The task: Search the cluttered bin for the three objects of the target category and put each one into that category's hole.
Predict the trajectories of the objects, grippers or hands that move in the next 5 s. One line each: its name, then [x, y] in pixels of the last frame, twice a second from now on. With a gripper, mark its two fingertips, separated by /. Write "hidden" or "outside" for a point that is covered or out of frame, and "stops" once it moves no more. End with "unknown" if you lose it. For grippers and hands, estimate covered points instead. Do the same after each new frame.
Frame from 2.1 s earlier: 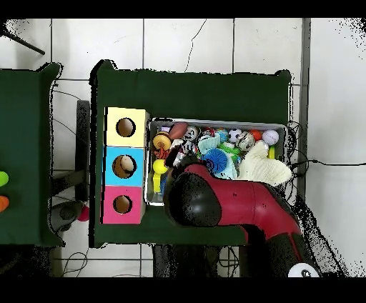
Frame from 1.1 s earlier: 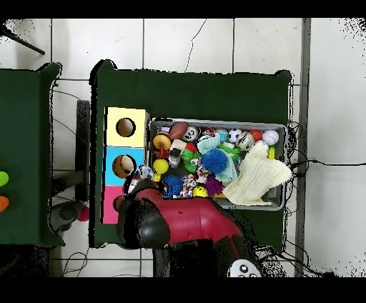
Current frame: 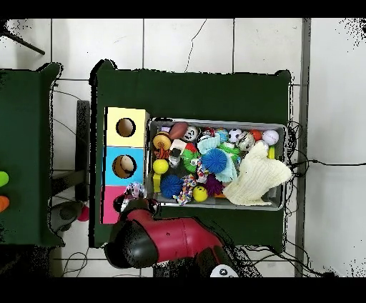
blue patterned plush toy: [134, 191] [136, 188] [123, 181] [108, 173] [117, 168] [123, 163] [127, 161] [127, 163] stops
gripper: [136, 190]/[142, 191] [138, 186]/[144, 188] [123, 179]/[129, 181] [109, 172]/[115, 173] [117, 167]/[123, 169] [123, 162]/[129, 164] [126, 159]/[133, 162] [128, 156]/[140, 161] [130, 155]/[142, 160] [130, 155]/[142, 160] [154, 154]/[165, 160]

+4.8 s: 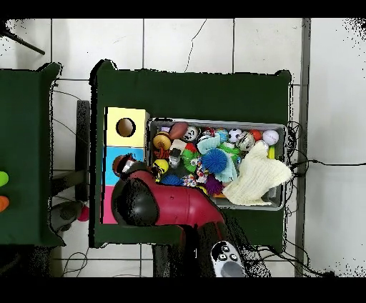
gripper: [138, 155]/[150, 160] [172, 151]/[183, 156] [199, 146]/[209, 152] [212, 146]/[222, 151] [218, 151]/[228, 154] [225, 155]/[235, 157] [234, 157]/[245, 159] [240, 162]/[251, 164] [243, 162]/[254, 163] [247, 159]/[258, 159] [254, 165]/[266, 165]

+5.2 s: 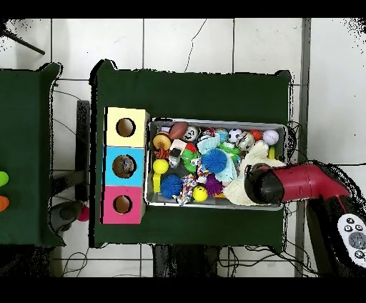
cream knitted cloth: [257, 175] [257, 175] [257, 175] [256, 175] [254, 175] [253, 175] [245, 175] [235, 173] [224, 170] [214, 170] [200, 171]
blue spiky ball: [214, 160] [214, 160] [214, 160] [214, 160] [214, 160] [214, 160] [212, 160] [210, 159] [207, 159] stops
gripper: [258, 169]/[269, 169] [265, 177]/[277, 178] [263, 179]/[274, 181] [259, 182]/[269, 184] [256, 181]/[266, 183] [260, 180]/[260, 180] [251, 178]/[252, 179] [236, 174]/[236, 174] [219, 172]/[219, 172] [208, 173]/[208, 173] [198, 174]/[198, 174]

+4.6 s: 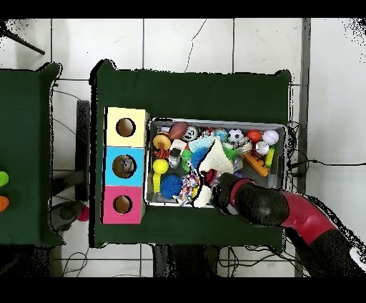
cream knitted cloth: [212, 170] [197, 171] [182, 169] stops
gripper: [207, 173]/[207, 174] [196, 174]/[196, 174] [187, 175]/[187, 175] [180, 174]/[190, 177] [187, 171]/[197, 173] [196, 167]/[207, 168] [208, 163]/[219, 163] [219, 159]/[231, 158] [226, 158]/[237, 157] [230, 166]/[241, 165] [229, 175]/[239, 174]

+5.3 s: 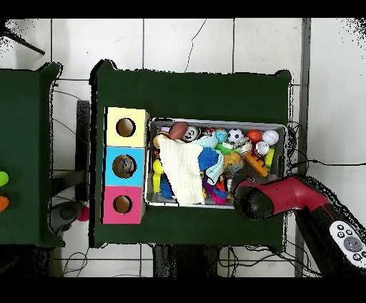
blue patterned plush toy: [236, 167] [237, 166] [240, 162] [244, 159] [250, 158] [251, 158] [249, 158] [246, 155] [236, 151] [219, 153] [197, 155]
gripper: [229, 176]/[239, 175] [229, 169]/[239, 168] [236, 163]/[236, 163] [241, 160]/[242, 160] [247, 155]/[248, 155] [248, 156]/[249, 156] [244, 160]/[245, 160] [242, 155]/[243, 155] [236, 151]/[237, 151] [217, 151]/[218, 152] [195, 158]/[196, 158]

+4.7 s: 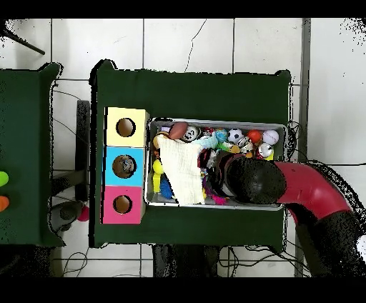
blue patterned plush toy: [211, 154] [187, 156] [164, 162] [149, 170] [142, 171] [139, 170] [136, 169] [133, 167] [128, 164] [120, 162] [112, 163]
gripper: [208, 156]/[209, 156] [184, 157]/[185, 157] [161, 163]/[162, 163] [144, 174]/[145, 174] [139, 174]/[140, 174] [134, 173]/[135, 173] [131, 172]/[132, 172] [129, 169]/[131, 169] [127, 168]/[128, 168] [116, 165]/[117, 165] [111, 166]/[112, 167]

